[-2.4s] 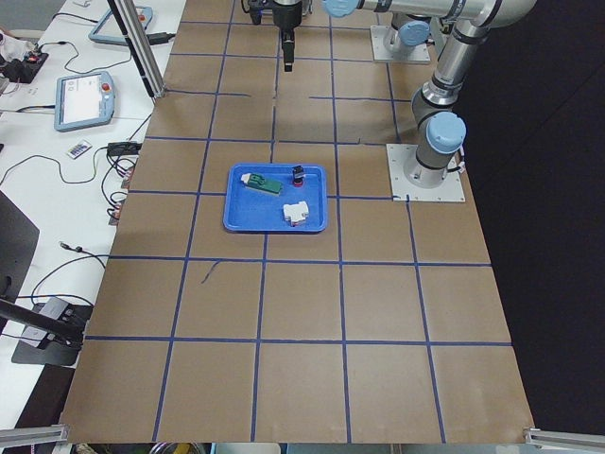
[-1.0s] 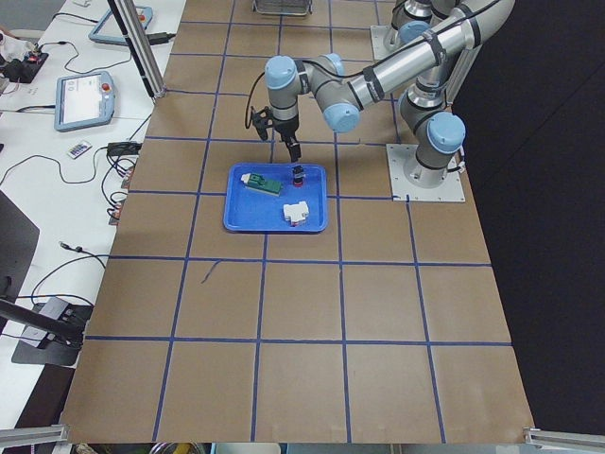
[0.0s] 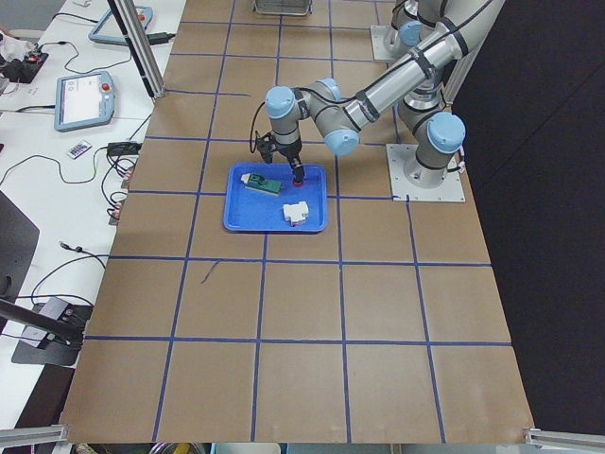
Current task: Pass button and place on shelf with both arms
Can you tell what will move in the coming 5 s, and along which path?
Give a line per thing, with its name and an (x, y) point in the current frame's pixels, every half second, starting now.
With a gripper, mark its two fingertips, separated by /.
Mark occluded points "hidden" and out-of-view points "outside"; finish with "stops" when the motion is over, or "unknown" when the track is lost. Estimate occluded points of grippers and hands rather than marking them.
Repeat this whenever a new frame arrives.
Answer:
black and red push button: (298, 176) (296, 175) (295, 171) (296, 119) hidden hidden hidden hidden hidden hidden hidden
robot's left gripper: (300, 179)/(291, 161) (302, 180)/(295, 166) (298, 174)/(295, 167) (294, 120)/(291, 111) (302, 51)/(300, 41) outside outside stops

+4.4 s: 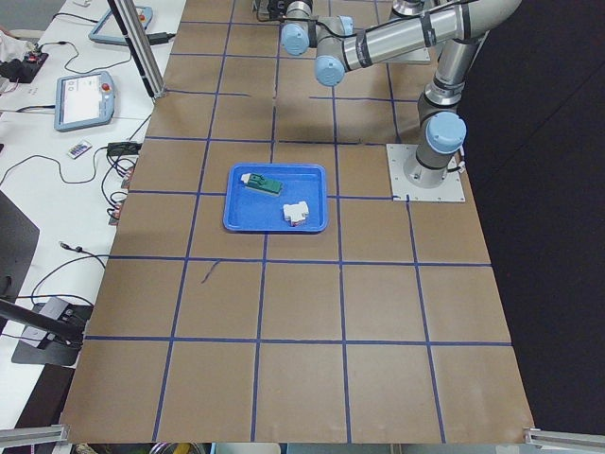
robot's left gripper: outside outside outside outside outside outside outside (284, 24)/outside (277, 71)/(270, 45) (284, 79)/(278, 58) (289, 67)/(285, 49)

